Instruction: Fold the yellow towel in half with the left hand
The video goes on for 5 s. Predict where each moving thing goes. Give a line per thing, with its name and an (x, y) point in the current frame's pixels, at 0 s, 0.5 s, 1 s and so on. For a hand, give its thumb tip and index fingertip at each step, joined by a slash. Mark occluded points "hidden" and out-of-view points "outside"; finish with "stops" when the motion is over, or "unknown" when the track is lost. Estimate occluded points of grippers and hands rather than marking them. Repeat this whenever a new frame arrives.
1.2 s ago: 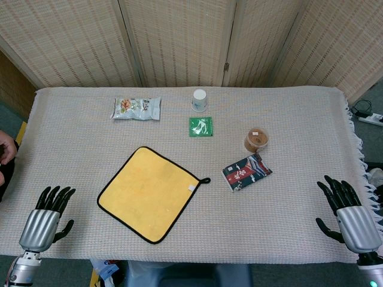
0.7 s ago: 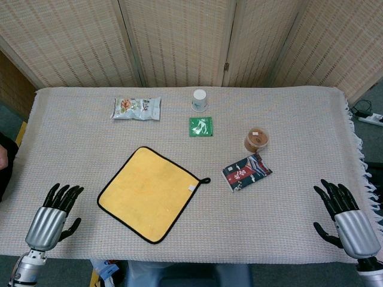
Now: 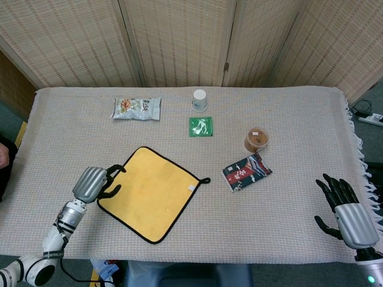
yellow towel with dark backing: (148, 195) (148, 195) (148, 195) (148, 195) (148, 195) (148, 195) (148, 195) (149, 196) (149, 198) (150, 202) (150, 206)
left robot hand: (120, 186)/(125, 172) (129, 163)/(134, 149) (141, 155)/(145, 144) (142, 151)/(146, 143) (142, 154)/(145, 146) (142, 153)/(145, 146) (142, 154)/(144, 149) (144, 154)/(146, 150) (146, 167)/(148, 162) (147, 186)/(150, 180) (144, 204)/(148, 199)
right robot hand: (316, 216)/(317, 180) (323, 212)/(326, 176) (333, 210)/(339, 174) (339, 209)/(346, 173) (341, 209)/(349, 173) (341, 209)/(348, 173) (341, 210)/(349, 173) (338, 211)/(345, 174) (334, 215)/(339, 178) (329, 220)/(333, 183) (326, 225)/(329, 188)

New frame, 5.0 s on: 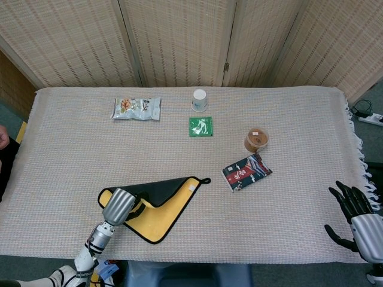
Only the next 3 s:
left robot hand: (144, 204)/(148, 199) (147, 219)/(151, 213) (147, 226)/(150, 220) (146, 229)/(151, 219) (131, 227)/(140, 208) (92, 219)/(97, 194) (61, 218)/(61, 187)
right robot hand: (326, 225)/(329, 188) (324, 231)/(327, 194) (323, 234)/(325, 196) (322, 235)/(324, 198) (321, 232)/(324, 196) (316, 228)/(317, 191) (308, 225)/(306, 189)

